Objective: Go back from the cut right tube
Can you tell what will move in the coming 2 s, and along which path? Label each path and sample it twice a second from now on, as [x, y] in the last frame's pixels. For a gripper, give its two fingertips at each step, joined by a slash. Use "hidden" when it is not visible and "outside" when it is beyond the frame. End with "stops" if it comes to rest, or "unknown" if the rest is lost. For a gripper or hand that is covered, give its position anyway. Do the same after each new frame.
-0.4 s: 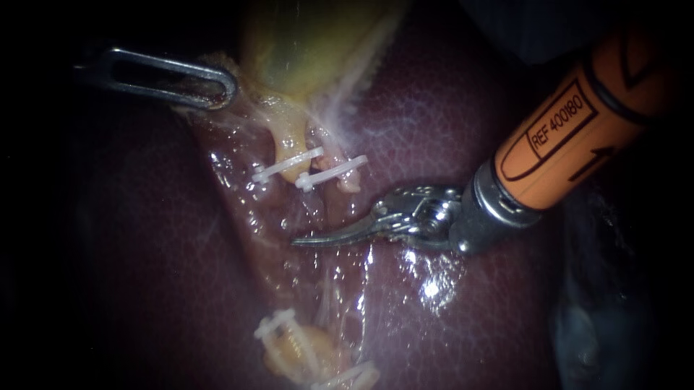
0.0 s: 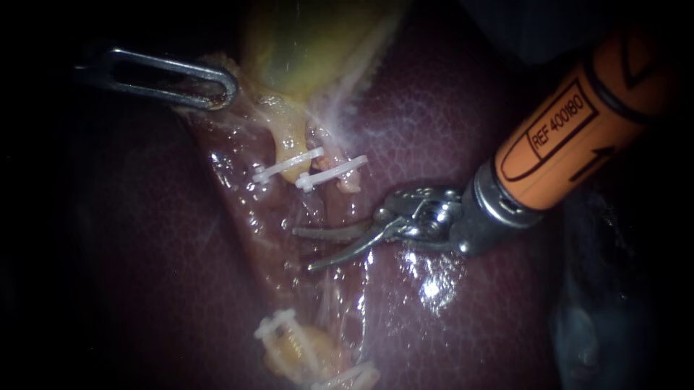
yellow-green gallbladder: [304, 65] [304, 65] [306, 67] [316, 70] [324, 71]
left gripper: [235, 89]/[231, 97] [236, 91]/[232, 100] [240, 93]/[235, 102] [269, 113]/[264, 121] [292, 129]/[287, 136]
right gripper: [293, 232]/[307, 269] [350, 229]/[357, 283] [423, 197]/[418, 265] [428, 195]/[424, 261] [432, 193]/[429, 257]

